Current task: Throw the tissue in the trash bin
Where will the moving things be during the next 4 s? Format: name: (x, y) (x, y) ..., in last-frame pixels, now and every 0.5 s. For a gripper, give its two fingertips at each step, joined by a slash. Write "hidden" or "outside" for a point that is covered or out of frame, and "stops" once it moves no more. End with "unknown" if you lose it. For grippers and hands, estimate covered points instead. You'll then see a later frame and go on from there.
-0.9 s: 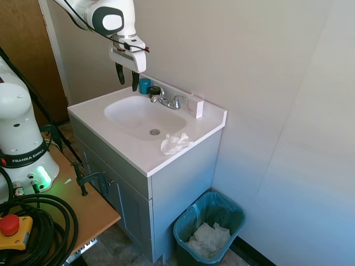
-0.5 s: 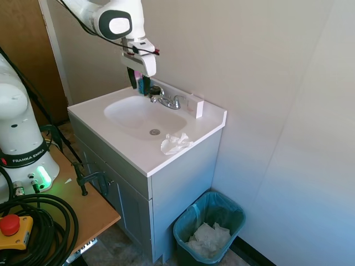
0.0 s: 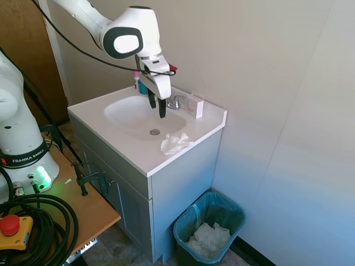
crumpled white tissue: (175, 144) (175, 144) (175, 143) (174, 143) (175, 140) (187, 129) (208, 141) (206, 155) (200, 218)
robot gripper: (154, 108)/(163, 117) (172, 130)/(180, 141) (175, 134)/(180, 143) (176, 138)/(180, 143) (179, 139)/(181, 142) (192, 129)/(193, 131) (212, 142)/(214, 144) (211, 152)/(212, 155) (213, 148)/(216, 156)

